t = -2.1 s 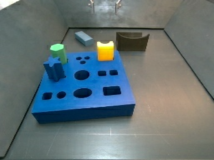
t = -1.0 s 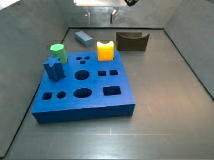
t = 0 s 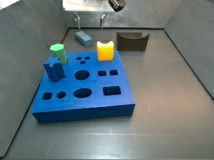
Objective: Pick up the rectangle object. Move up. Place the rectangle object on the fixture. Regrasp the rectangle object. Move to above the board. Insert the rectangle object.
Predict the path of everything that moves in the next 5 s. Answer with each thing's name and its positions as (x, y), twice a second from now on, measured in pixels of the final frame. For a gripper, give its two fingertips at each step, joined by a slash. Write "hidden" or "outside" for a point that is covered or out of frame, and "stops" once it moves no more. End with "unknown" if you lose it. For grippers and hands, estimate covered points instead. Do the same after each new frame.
gray-blue rectangular block: (84, 38) (84, 38) (84, 38) (84, 38) (83, 39) (82, 39) (83, 40) (84, 37) (83, 31) (83, 25) hidden
gripper: (101, 28)/(82, 28) (99, 31)/(81, 31) (94, 33)/(76, 35) (91, 39)/(74, 41) (85, 40)/(78, 40) (86, 39)/(78, 40) (87, 41)/(79, 42) (87, 38)/(79, 39) (86, 32)/(78, 33) (86, 24)/(78, 25) (85, 15)/(76, 15)

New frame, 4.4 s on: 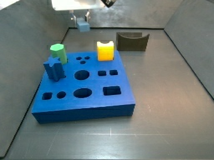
gray-blue rectangular block: (83, 25) hidden hidden hidden hidden hidden hidden (119, 0) (123, 0) (129, 0) (132, 5)
gripper: (86, 26)/(78, 27) (85, 17)/(76, 17) (84, 6)/(75, 6) outside outside outside outside outside (128, 2)/(118, 1) (134, 2)/(124, 1) (138, 5)/(128, 5)

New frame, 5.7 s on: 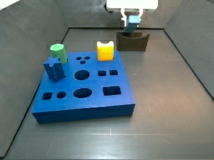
gray-blue rectangular block: (132, 24) (132, 29) (132, 34) (132, 37) stops
gripper: (136, 28)/(128, 28) (137, 37)/(128, 37) (143, 33)/(124, 33) (146, 20)/(125, 19) (149, 10)/(127, 8) (154, 1)/outside (154, 2)/outside (153, 3)/outside (152, 3)/outside (151, 2)/outside (151, 1)/outside

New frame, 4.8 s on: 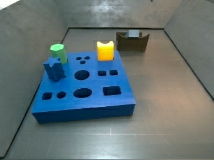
gray-blue rectangular block: (132, 37) (132, 37) (132, 37) (132, 37) (132, 37) (132, 37) (132, 37) (132, 37) (132, 36) (133, 33) (137, 22)
gripper: (151, 1)/outside outside outside outside outside (146, 5)/(124, 4) (142, 23)/(122, 22) (141, 34)/(122, 35) (141, 35)/(122, 36) (137, 36)/(129, 36) (142, 25)/(132, 25)

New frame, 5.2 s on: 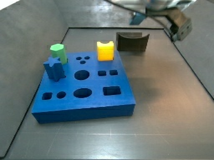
gray-blue rectangular block: (139, 16) hidden hidden hidden (113, 12) (110, 16) (108, 21) (107, 23) (110, 34) (114, 52) (112, 62)
gripper: (144, 19)/(133, 19) (147, 1)/(136, 1) outside outside outside (118, 20)/(101, 18) (117, 22)/(100, 21) (117, 24)/(100, 22) (117, 25)/(99, 23) (123, 52)/(106, 51) (121, 63)/(104, 62)

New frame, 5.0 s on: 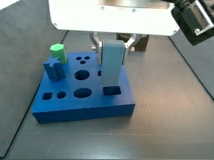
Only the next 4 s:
gray-blue rectangular block: (112, 62) (107, 71) (112, 74) (112, 73) (116, 74) (119, 76) (116, 83) (115, 87) (114, 87)
gripper: (121, 63)/(104, 62) (117, 70)/(100, 71) (121, 74)/(105, 75) (121, 74)/(105, 74) (122, 73)/(105, 74) (127, 75)/(112, 76) (123, 85)/(108, 86) (122, 87)/(107, 88) (122, 88)/(107, 89)

